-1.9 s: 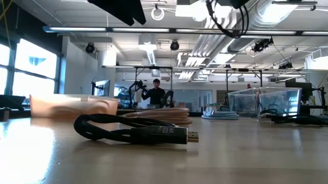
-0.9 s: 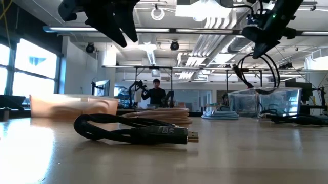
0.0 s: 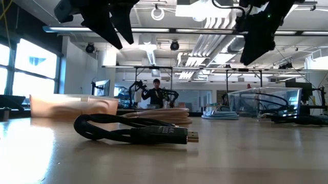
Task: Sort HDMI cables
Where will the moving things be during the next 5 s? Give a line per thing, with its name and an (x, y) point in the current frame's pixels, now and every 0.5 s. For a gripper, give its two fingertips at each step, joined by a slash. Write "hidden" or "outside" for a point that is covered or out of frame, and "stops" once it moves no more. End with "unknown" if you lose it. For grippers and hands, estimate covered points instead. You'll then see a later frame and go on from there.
robot's left gripper: (131, 43)/(121, 49) (125, 47)/(115, 51) (123, 48)/(112, 52) (123, 48)/(112, 52) (123, 48)/(113, 52) (133, 42)/(123, 48) (136, 40)/(126, 46) (140, 37)/(131, 44) (144, 34)/(134, 41) (147, 32)/(138, 39) (146, 33)/(137, 39)
robot's right gripper: (241, 63)/(245, 65) (278, 55)/(278, 64) (276, 77)/(274, 77) (298, 107)/(292, 99) (300, 110)/(295, 103) (304, 111)/(299, 104) (303, 111)/(298, 104) (304, 111)/(299, 104) (327, 125)/(319, 116) (322, 130)/(313, 121) (308, 127)/(307, 126)

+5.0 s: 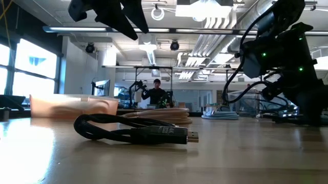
black HDMI cable: (294, 120) (292, 120) (279, 119) (248, 77) (245, 67) (251, 68) (256, 69) (267, 93) (273, 108) stops
robot's left gripper: (146, 33)/(137, 39) (142, 36)/(141, 36) (141, 36)/(141, 36) (134, 40)/(134, 40) (125, 46)/(123, 47) (134, 45)/(123, 51) (141, 46)/(129, 55) (139, 48)/(125, 57) (134, 51)/(119, 60) (126, 56)/(107, 63) (114, 61)/(93, 66)
robot's right gripper: (308, 127)/(307, 126) (304, 127)/(304, 127) (289, 125)/(288, 125) (246, 81)/(246, 81) (256, 54)/(256, 54) (271, 63)/(271, 63) (255, 66)/(255, 66) (256, 71)/(258, 70) (241, 69)/(245, 70) (218, 38)/(213, 44) (207, 80)/(201, 77)

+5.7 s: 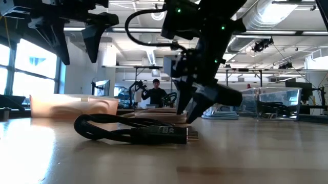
coiled white cable: (156, 117) (151, 117) (151, 117) (163, 115) (167, 93) (162, 59) (159, 54) (158, 55) (155, 57) (131, 60) (100, 63)
robot's left gripper: (94, 63)/(70, 66) (97, 60)/(74, 65) (100, 59)/(77, 64) (111, 54)/(93, 62) (124, 45)/(109, 57) (138, 26)/(123, 44) (154, 23)/(138, 41) (153, 38)/(146, 45) (148, 42)/(148, 43) (129, 48)/(128, 49) (99, 43)/(98, 44)
robot's right gripper: (188, 122)/(179, 114) (181, 115)/(174, 106) (185, 123)/(180, 116) (185, 126)/(185, 125) (176, 88)/(175, 87) (180, 41)/(180, 41) (176, 36)/(175, 36) (175, 35)/(175, 35) (170, 30)/(170, 30) (186, 38)/(191, 30) (190, 48)/(195, 41)

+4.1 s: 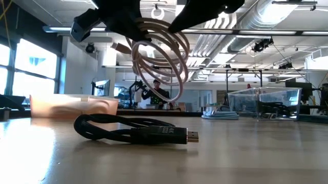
coiled white cable: (155, 58) (124, 61) (94, 63) (86, 77) (84, 91) (82, 95) (82, 103) stops
robot's left gripper: (148, 42)/(148, 43) (120, 48)/(120, 48) (96, 46)/(96, 46) (85, 70)/(85, 71) (92, 86)/(91, 88) (91, 76)/(86, 82) (94, 45)/(84, 48) outside (11, 49)/outside outside outside
robot's right gripper: (171, 31)/(171, 30) (189, 41)/(194, 33) (190, 48)/(195, 41) (191, 53)/(195, 46) (192, 56)/(197, 50) (193, 58)/(196, 53) (194, 62)/(196, 58) (198, 61)/(198, 58) (202, 56)/(202, 53) (202, 60)/(201, 56) (192, 65)/(191, 60)

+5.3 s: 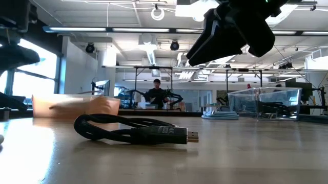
coiled white cable: (1, 139) hidden (28, 53) (79, 35) (90, 47) (79, 79) (73, 96) (79, 98) stops
robot's left gripper: outside outside (25, 74)/(21, 75) (102, 22)/(101, 22) (97, 40)/(97, 41) (81, 77)/(81, 77) (76, 96)/(76, 97) (86, 82)/(85, 84) (103, 48)/(98, 45) (102, 50)/(90, 47) (99, 84)/(88, 77)
robot's right gripper: (190, 63)/(188, 57) (191, 63)/(188, 58) (191, 63)/(188, 59) (193, 65)/(190, 61) (197, 69)/(193, 65) (205, 82)/(201, 78) (202, 79)/(198, 75) (203, 80)/(198, 75) (203, 80)/(199, 76) (208, 83)/(207, 76) (203, 77)/(203, 71)

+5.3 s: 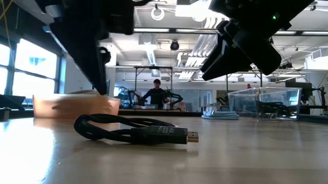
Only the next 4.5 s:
black 4K HDMI cable: (134, 129) (134, 129) (130, 126) (112, 130) (78, 128) (92, 107) (139, 28) (158, 16) (169, 20) (175, 23)
robot's left gripper: (105, 95)/(99, 89) (102, 114)/(97, 111) (100, 123)/(95, 122) (98, 140)/(94, 143) (98, 139)/(97, 140) (125, 107)/(125, 107) (154, 7)/(154, 7) outside outside outside
robot's right gripper: (204, 77)/(202, 71) (205, 79)/(203, 72) (205, 79)/(203, 72) (205, 79)/(204, 72) (202, 76)/(201, 70) (199, 14)/(197, 14) outside outside outside outside

